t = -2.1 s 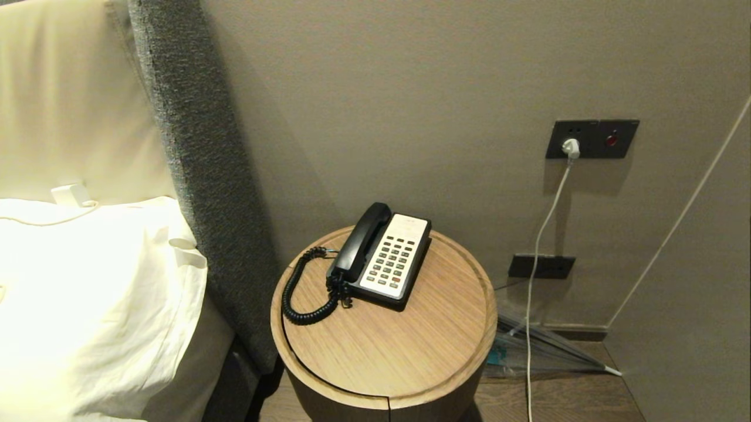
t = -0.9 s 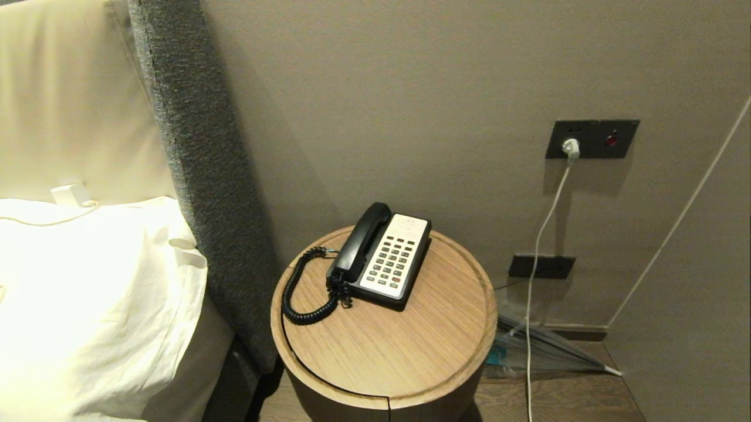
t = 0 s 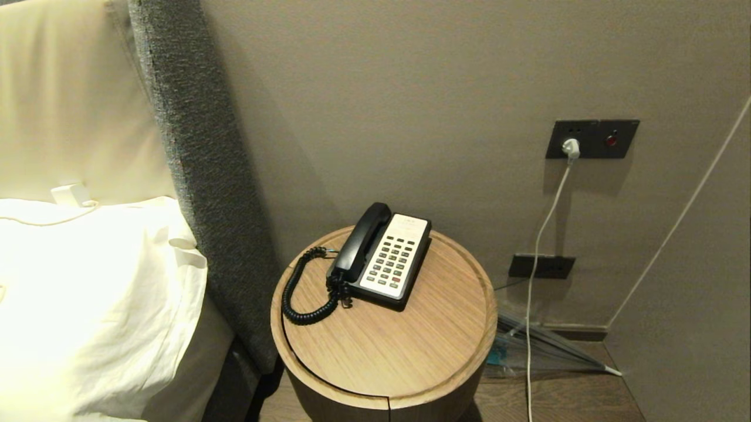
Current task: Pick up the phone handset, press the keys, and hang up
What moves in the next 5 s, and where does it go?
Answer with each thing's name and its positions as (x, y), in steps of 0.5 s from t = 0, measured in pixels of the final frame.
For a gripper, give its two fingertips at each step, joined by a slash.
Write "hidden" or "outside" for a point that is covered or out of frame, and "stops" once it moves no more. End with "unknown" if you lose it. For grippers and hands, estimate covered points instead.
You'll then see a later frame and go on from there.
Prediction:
black phone handset: (361, 241) (361, 241) (359, 234) (356, 225) (354, 216) (351, 208) stops
robot's left gripper: outside outside outside outside outside outside outside outside (20, 321)/(23, 323) (177, 237)/(179, 238) (251, 211)/(258, 215)

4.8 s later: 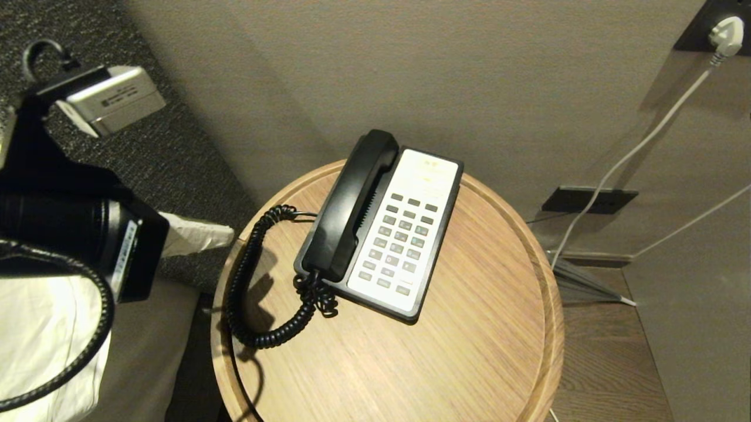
black phone handset: (349, 205) (349, 205) (349, 205) (349, 205) (349, 205) (349, 205) (349, 205) (348, 204) (343, 200) (301, 201) (218, 224)
robot's left gripper: (226, 231)/(228, 232) (265, 185)/(301, 203) (293, 177)/(351, 205) (309, 178)/(374, 213) (310, 182)/(376, 218) (308, 184)/(375, 221) (309, 181)/(377, 219) (329, 191)/(358, 207) (331, 185)/(358, 200) (291, 172)/(323, 182) (212, 197)/(247, 190)

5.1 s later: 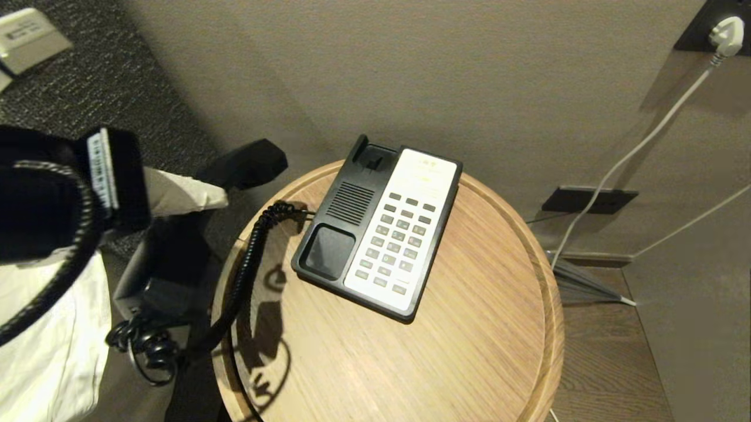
black phone handset: (194, 232) (160, 227) (127, 221) (95, 218) (76, 220) (74, 212) (90, 222) (89, 229) (88, 236) (89, 243) (87, 243)
robot's left gripper: (185, 208)/(220, 195) (104, 191)/(125, 167) (82, 192)/(100, 167) (80, 196)/(100, 173) (44, 202)/(60, 181) (52, 189)/(67, 166) (70, 201)/(87, 181) (70, 209)/(87, 190) (70, 216)/(87, 198) (71, 224)/(89, 208) (69, 222)/(86, 205)
robot's right gripper: outside outside outside outside outside outside (571, 166)/(573, 166) (450, 192)/(452, 192) (432, 213)/(433, 213) (421, 221)/(422, 221) (420, 226)/(422, 225)

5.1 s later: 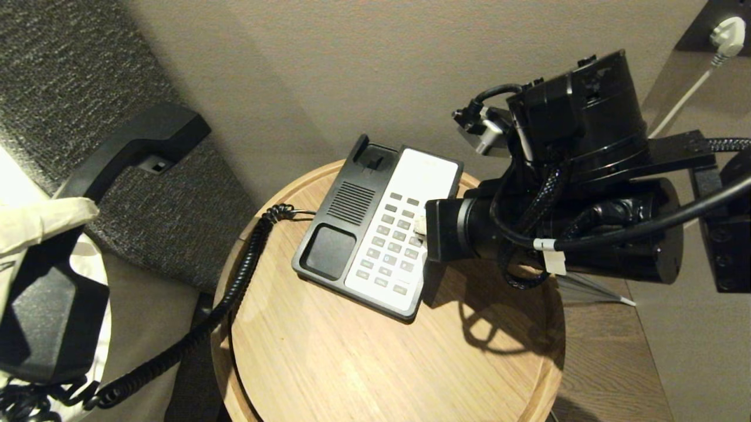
black phone handset: (86, 243) (85, 251) (84, 258) (83, 265) (82, 267) (81, 267) (79, 273) (76, 282) (72, 294) stops
robot's left gripper: (68, 222)/(84, 205) (66, 227)/(81, 211) (66, 242)/(82, 228) (65, 244)/(81, 230) (65, 244)/(80, 230) (64, 244)/(80, 230) (60, 243)/(75, 228) (59, 255)/(74, 242) (57, 265)/(72, 254) stops
robot's right gripper: (420, 228)/(422, 228) (423, 233)/(424, 233) (423, 221)/(425, 220) (420, 231)/(422, 231) (414, 237)/(416, 236) (413, 240)/(415, 240) (417, 239)/(418, 239) (419, 232)/(420, 232) (421, 231)/(423, 231) (412, 242)/(413, 242) (411, 250)/(413, 250)

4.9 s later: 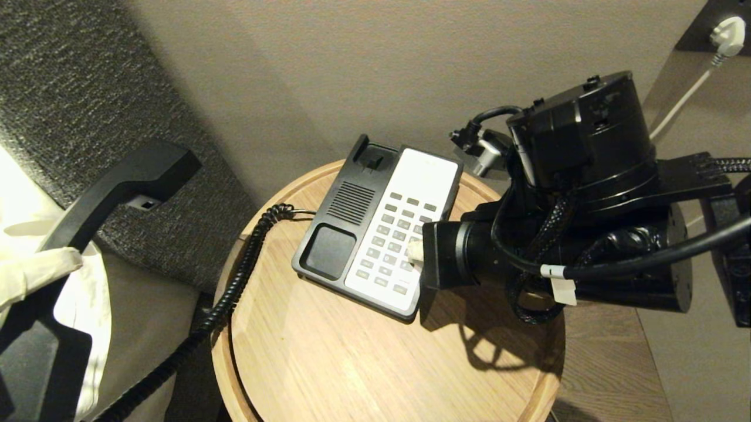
black phone handset: (69, 294) (69, 295) (71, 297) (72, 302) (72, 306) (70, 308) (66, 309) (65, 313) (65, 319) (68, 321) (73, 321)
robot's left gripper: (54, 265)/(69, 254) (53, 265)/(67, 253) (55, 266)/(68, 255) (59, 271)/(73, 260) (58, 277)/(72, 268) (56, 277)/(70, 268) (51, 277)/(64, 268) (51, 282)/(63, 273) (50, 288)/(62, 280) (54, 288)/(67, 280) (59, 286)/(73, 278)
robot's right gripper: (411, 250)/(413, 250) (409, 253)/(410, 253) (406, 246)/(408, 246) (409, 261)/(411, 261) (402, 283)/(403, 282) (400, 289)/(402, 289) (398, 294)/(400, 293) (394, 283)/(396, 282) (395, 283)/(397, 282) (401, 268)/(403, 268) (404, 276)/(406, 275)

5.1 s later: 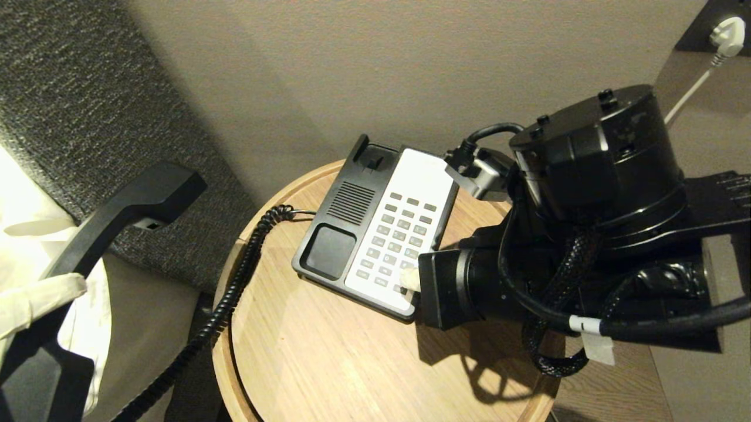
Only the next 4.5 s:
black phone handset: (74, 321) (72, 322) (70, 324) (68, 326) (104, 301) (215, 232) (312, 194) (335, 201) (344, 200) (351, 205)
robot's left gripper: (60, 287)/(74, 279) (57, 288)/(71, 280) (54, 290)/(67, 282) (54, 292)/(67, 284) (78, 284)/(96, 280) (196, 195)/(228, 196) (299, 175)/(331, 185) (312, 184)/(341, 196) (321, 180)/(349, 192) (330, 190)/(359, 202)
robot's right gripper: (403, 277)/(405, 277) (398, 288)/(400, 287) (399, 295)/(401, 294) (404, 283)/(405, 282) (424, 263)/(426, 263) (499, 214)/(501, 215) (555, 196)/(556, 197) (580, 206)/(582, 207) (582, 212)/(583, 212) (583, 218)/(584, 219)

